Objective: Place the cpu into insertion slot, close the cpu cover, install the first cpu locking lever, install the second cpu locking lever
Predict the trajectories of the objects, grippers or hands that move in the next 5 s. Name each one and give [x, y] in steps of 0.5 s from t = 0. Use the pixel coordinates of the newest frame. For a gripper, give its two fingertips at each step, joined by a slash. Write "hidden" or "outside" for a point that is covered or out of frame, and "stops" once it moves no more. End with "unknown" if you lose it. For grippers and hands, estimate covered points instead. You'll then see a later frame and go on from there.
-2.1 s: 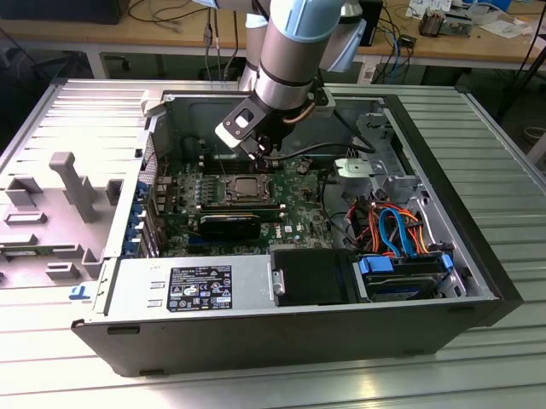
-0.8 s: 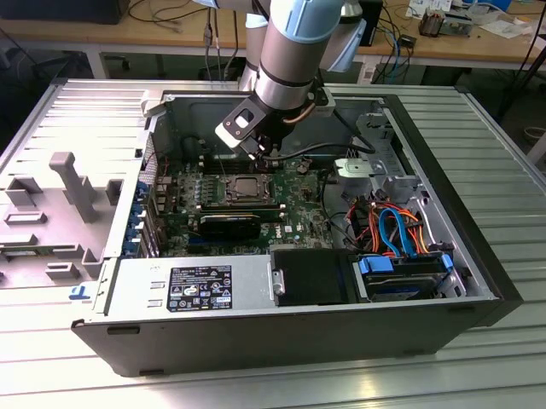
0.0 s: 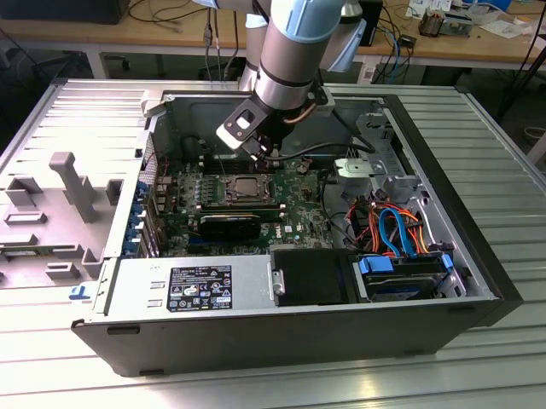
gripper: [256, 170]/[256, 170] [256, 171]/[256, 170] [256, 171]/[256, 170] [256, 171]/[255, 171] [256, 171]/[255, 171] [256, 172]/[255, 171] [255, 172]/[255, 172] [255, 173]/[254, 173] [254, 174]/[254, 173] [254, 178]/[254, 177] [255, 183]/[255, 183]

